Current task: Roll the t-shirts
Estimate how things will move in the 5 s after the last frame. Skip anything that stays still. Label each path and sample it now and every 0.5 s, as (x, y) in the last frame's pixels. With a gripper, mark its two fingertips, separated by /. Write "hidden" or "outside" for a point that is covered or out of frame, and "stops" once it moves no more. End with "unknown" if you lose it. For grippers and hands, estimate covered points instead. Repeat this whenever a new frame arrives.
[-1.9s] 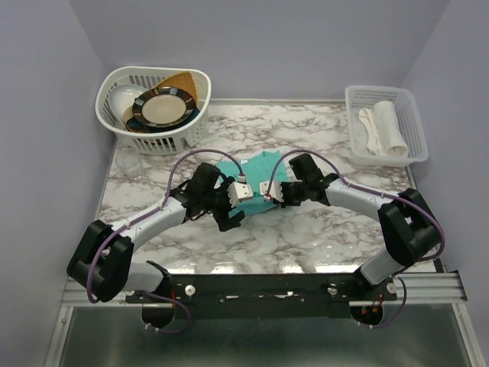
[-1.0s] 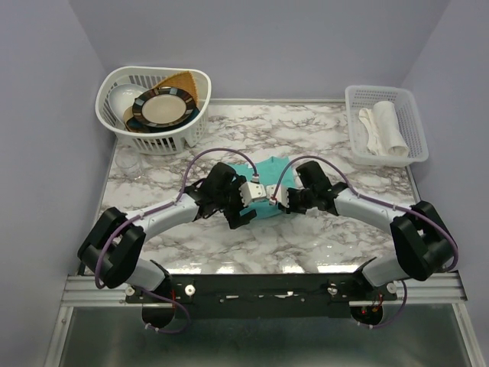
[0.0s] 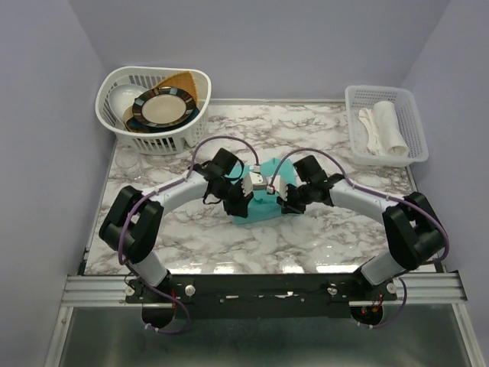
teal t-shirt: (265, 192) (264, 195) (264, 194) (263, 186) (263, 185) stops
robot's left gripper: (248, 215)/(248, 216) (243, 211)/(243, 211) (236, 202)/(237, 205) (229, 157)/(238, 178) (245, 203)/(247, 227) (247, 200)/(246, 223) (245, 190)/(244, 212) stops
robot's right gripper: (283, 210)/(283, 209) (281, 210)/(281, 210) (280, 210)/(280, 210) (278, 204)/(278, 204) (277, 203)/(277, 202) (277, 202)/(277, 202) (277, 202)/(277, 202) (276, 202)/(277, 202) (276, 198)/(279, 198) (300, 213)/(302, 190) (281, 219)/(276, 194)

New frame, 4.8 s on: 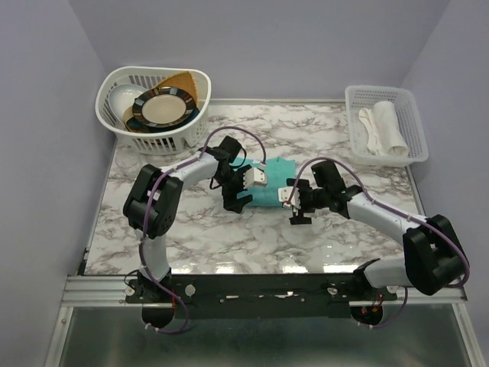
teal t-shirt: (265, 182) (265, 182) (263, 180) (262, 180) (264, 181) (266, 182) (267, 186) (267, 207) (265, 203) (263, 201) (263, 199)
robot's left gripper: (241, 193)/(241, 212) (243, 192)/(244, 209) (243, 191)/(245, 206) (229, 180)/(236, 202) (240, 188)/(243, 212) (245, 193)/(243, 209) (244, 191)/(244, 191) (243, 213)/(243, 213) (241, 207)/(241, 207) (234, 208)/(234, 211) (235, 207)/(235, 227)
robot's right gripper: (289, 217)/(286, 192) (280, 214)/(274, 192) (279, 198)/(278, 193) (276, 192)/(276, 191) (280, 199)/(280, 198) (281, 198)/(281, 198) (281, 197)/(281, 196) (285, 219)/(285, 218) (282, 206)/(282, 205) (279, 205)/(279, 205) (278, 205)/(279, 205)

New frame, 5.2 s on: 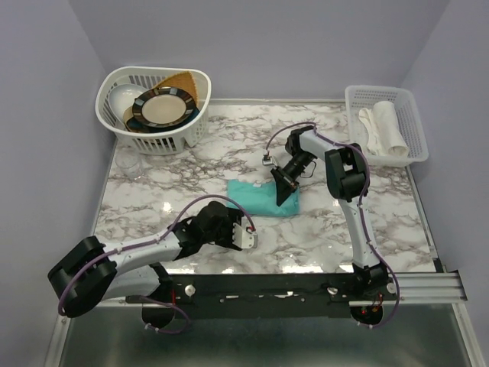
teal t-shirt: (263, 199) (263, 199) (265, 197) (266, 195) (265, 208) (266, 210) (267, 211) (271, 210) (276, 212) (279, 214) (282, 216)
robot's left gripper: (236, 210)/(235, 231) (241, 200)/(240, 218) (244, 202)/(244, 206) (244, 203)/(244, 205) (246, 215)/(246, 217) (246, 214)/(246, 215) (245, 213)/(245, 214) (249, 201)/(248, 204) (241, 189)/(242, 197) (263, 195)/(264, 205) (269, 198)/(272, 205)
robot's right gripper: (278, 205)/(279, 205) (278, 205)/(279, 205) (278, 205)/(279, 205) (292, 188)/(296, 181) (295, 223)/(293, 198) (287, 223)/(283, 198) (284, 213)/(284, 211) (288, 214)/(288, 214) (293, 221)/(293, 221) stops

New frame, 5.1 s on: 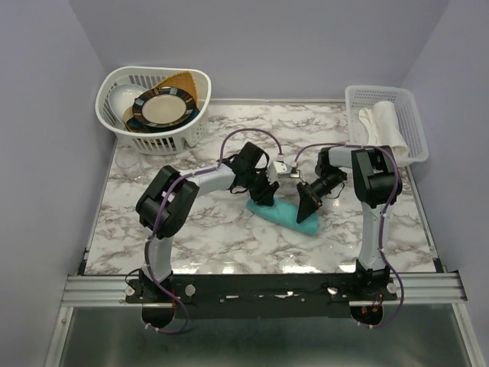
teal t-shirt: (283, 216) (285, 217) (286, 218) (287, 218) (286, 217) (285, 214) (294, 204) (315, 172) (359, 111) (392, 108) (386, 118)
robot's left gripper: (271, 198)/(273, 205) (272, 201)/(274, 206) (272, 203)/(274, 208) (273, 202)/(276, 207) (273, 202)/(276, 206) (272, 200)/(274, 204) (239, 129)/(245, 133) (235, 137)/(241, 141) (234, 141)/(240, 146) (233, 148)/(238, 152) (232, 150)/(238, 154)
robot's right gripper: (297, 221)/(298, 221) (304, 205)/(307, 191) (297, 230)/(297, 203) (287, 236)/(285, 210) (288, 231)/(286, 208) (285, 215)/(285, 212) (290, 201)/(290, 199) (312, 165)/(314, 162) (368, 105)/(370, 103) (385, 108)/(386, 106) (383, 114)/(384, 112)

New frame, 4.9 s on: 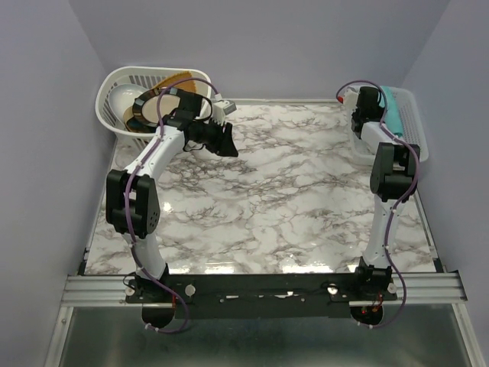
teal t-shirt: (387, 117) (382, 121) (376, 125) (370, 129) (364, 131) stops
small white rectangular basket: (386, 125) (386, 125) (385, 125) (378, 126) (373, 128) stops
robot's left gripper: (232, 150)/(237, 154) (232, 152)/(238, 156) (232, 153)/(238, 156) (233, 151)/(239, 155) (238, 149)/(244, 153) (238, 151)/(244, 155) (237, 153)/(243, 157) (236, 157)/(242, 161) (235, 158)/(241, 162) stops
robot's right gripper: (383, 113)/(384, 111) (379, 122)/(381, 121) (369, 129)/(375, 124) (355, 138)/(374, 126) (358, 122)/(381, 111) (360, 128)/(382, 120) (354, 130)/(375, 125) (370, 120)/(378, 120) (388, 122)/(388, 122) (386, 131)/(386, 131) (383, 130)/(383, 130)

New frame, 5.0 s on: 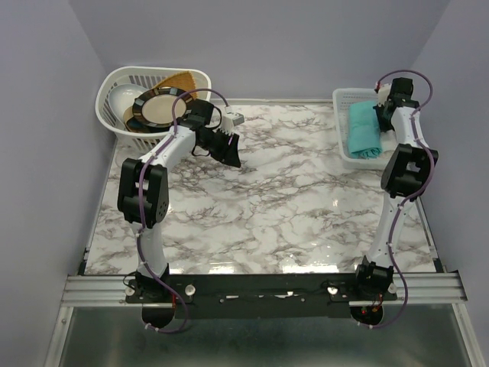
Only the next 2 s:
robot's right gripper: (383, 130)/(383, 130) (372, 129)/(372, 129) (365, 128)/(365, 128) (367, 131)/(370, 130) (353, 139)/(360, 137)

